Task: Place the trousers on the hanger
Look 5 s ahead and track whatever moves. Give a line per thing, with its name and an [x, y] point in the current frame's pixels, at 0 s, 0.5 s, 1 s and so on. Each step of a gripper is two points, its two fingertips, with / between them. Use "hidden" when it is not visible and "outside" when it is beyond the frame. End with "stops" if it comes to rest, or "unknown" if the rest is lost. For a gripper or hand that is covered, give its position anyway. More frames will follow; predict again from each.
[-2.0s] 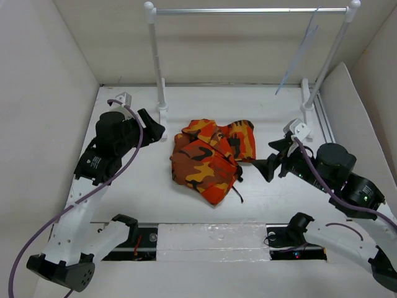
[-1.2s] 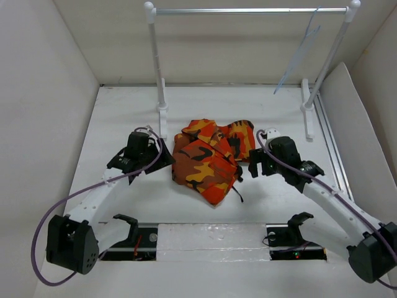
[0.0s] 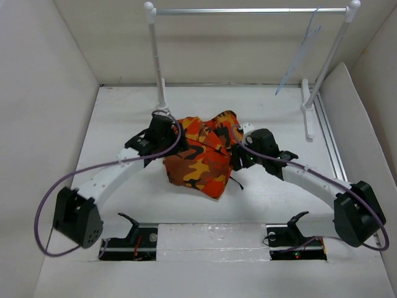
orange camouflage trousers: [202, 153] [202, 154] [201, 155] [194, 156] [184, 128] [192, 124] [186, 144] [195, 166] [193, 166] [196, 162] [204, 154]
robot's left gripper: [172, 150]/[188, 146] [191, 134]/[208, 133] [193, 134]/[195, 134] [171, 137]/[173, 136] [124, 111]/[125, 109] [123, 62]/[124, 61] [110, 152]/[120, 136] [135, 128]/[148, 119] [196, 111]/[216, 111] [191, 126]/[193, 126] [162, 106]/[164, 106]
robot's right gripper: [231, 161]/[240, 156] [231, 176]/[242, 172] [231, 170]/[242, 167] [221, 163]/[221, 163] [260, 119]/[260, 119] [270, 90]/[270, 90] [261, 184]/[270, 181] [257, 165]/[269, 163] [256, 159]/[263, 160] [264, 139]/[264, 139] [292, 132]/[292, 132]

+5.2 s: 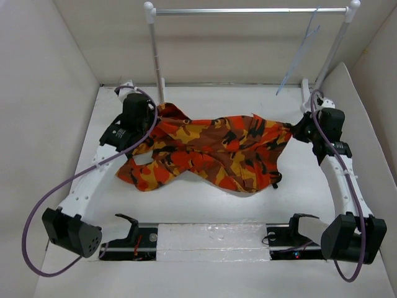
orange camouflage trousers: [208, 150] [217, 150] [228, 151] [228, 151] [227, 152] [225, 153] [225, 159] [221, 161] [219, 163] [217, 165] [215, 165]
robot's left gripper: [152, 115]/[154, 114] [173, 124]/[175, 123] [196, 131]/[213, 124] [153, 146]/[168, 136] [167, 146]/[179, 138] [170, 147]/[177, 142] [168, 135]/[169, 134] [132, 77]/[134, 76] [84, 99]/[86, 97] [101, 85]/[102, 83] [95, 152]/[101, 134]
robot's right gripper: [293, 128]/[293, 128] [306, 125]/[306, 125] [294, 121]/[294, 121] [245, 164]/[257, 160] [233, 157]/[243, 151] [226, 179]/[226, 179] [232, 202]/[240, 191] [239, 159]/[251, 153] [238, 158]/[251, 152] [246, 158]/[254, 156] [287, 129]/[301, 134]

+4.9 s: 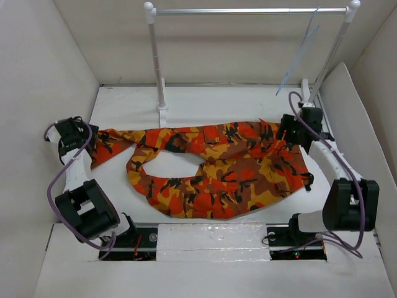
orange camouflage trousers: [215, 165] [213, 165] [216, 164] [221, 162] [223, 162] stops
robot's left gripper: [90, 149]/[95, 130] [111, 135]/[124, 121] [145, 139]/[159, 132] [149, 132]/[164, 127] [107, 132]/[118, 120] [124, 133]/[132, 124] [131, 115]/[132, 113] [121, 111]/[130, 102] [125, 127]/[131, 121] [130, 113]/[131, 112] [114, 144]/[118, 135]
robot's right gripper: [278, 135]/[292, 138] [284, 130]/[297, 135] [293, 131]/[293, 131] [318, 120]/[329, 128] [255, 146]/[257, 146] [221, 178]/[225, 176] [220, 168]/[224, 166] [226, 162]/[230, 160] [226, 164]/[231, 161] [234, 158]/[239, 156] [241, 157]/[246, 154]

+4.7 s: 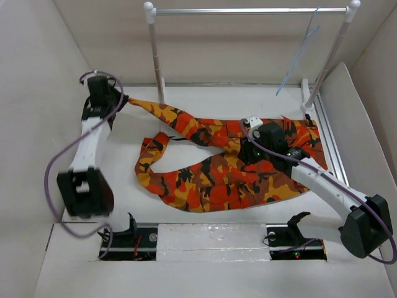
orange camouflage trousers: [229, 161] [221, 160] [221, 160] [221, 160] [221, 160] [223, 157] [219, 153] [217, 154] stops
robot's left gripper: [125, 99]/[126, 97] [112, 160]/[117, 146] [103, 114]/[111, 105] [107, 118]/[116, 111] [112, 115]/[115, 113] [115, 107]/[117, 106] [89, 67]/[89, 66] [103, 136]/[104, 128] [122, 114]/[128, 109] [133, 161]/[150, 153] [143, 159]/[145, 158]
robot's right gripper: [238, 156]/[243, 154] [243, 158]/[248, 155] [243, 163]/[243, 163] [229, 171]/[233, 168] [226, 173]/[231, 169] [228, 162]/[233, 159] [234, 150]/[239, 147] [239, 153]/[244, 150] [243, 153]/[243, 153] [235, 165]/[243, 159] [233, 167]/[242, 161]

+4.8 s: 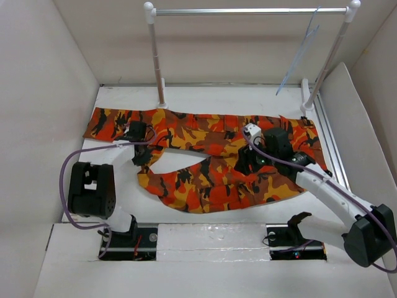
orange camouflage trousers: [217, 155] [216, 155] [211, 157] [204, 159] [200, 160] [200, 160] [206, 159] [212, 159] [212, 159] [212, 158] [212, 153]
robot's left gripper: [144, 163]/[146, 162] [138, 163]/[139, 162] [105, 162]/[105, 159] [117, 141]/[121, 136] [191, 130]/[204, 127] [200, 160]/[215, 160] [190, 148]/[204, 146] [161, 155]/[174, 149] [126, 167]/[130, 160] [143, 175]/[144, 174] [136, 155]/[140, 150]
robot's right gripper: [234, 168]/[242, 162] [227, 165]/[236, 161] [226, 163]/[235, 160] [242, 155]/[247, 153] [293, 145]/[305, 149] [304, 150]/[317, 157] [309, 154]/[309, 154] [330, 128]/[343, 136] [255, 147]/[255, 147] [245, 163]/[245, 163] [257, 154]/[257, 154]

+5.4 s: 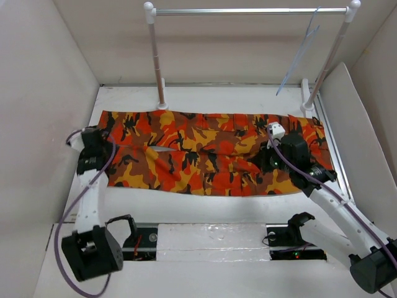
orange camouflage trousers: [212, 153] [212, 153] [212, 153] [212, 153] [212, 152] [214, 150] [212, 135] [212, 130] [213, 130] stops
robot's left gripper: [109, 158]/[114, 149] [95, 192]/[98, 178] [97, 182]/[98, 181] [100, 166]/[100, 164] [101, 164]/[101, 162] [96, 158]/[96, 156] [90, 128]/[90, 126] [99, 109]/[100, 107] [96, 108]/[109, 94] [125, 120]/[130, 114] [126, 123]/[131, 118]
robot's right gripper: [251, 160]/[251, 160] [252, 169]/[252, 169] [262, 168]/[268, 167] [306, 175]/[313, 182] [319, 178]/[325, 186] [324, 173]/[324, 173] [335, 127]/[335, 127] [320, 108]/[320, 108] [320, 115]/[323, 117] [299, 141]/[311, 148] [321, 99]/[334, 106]

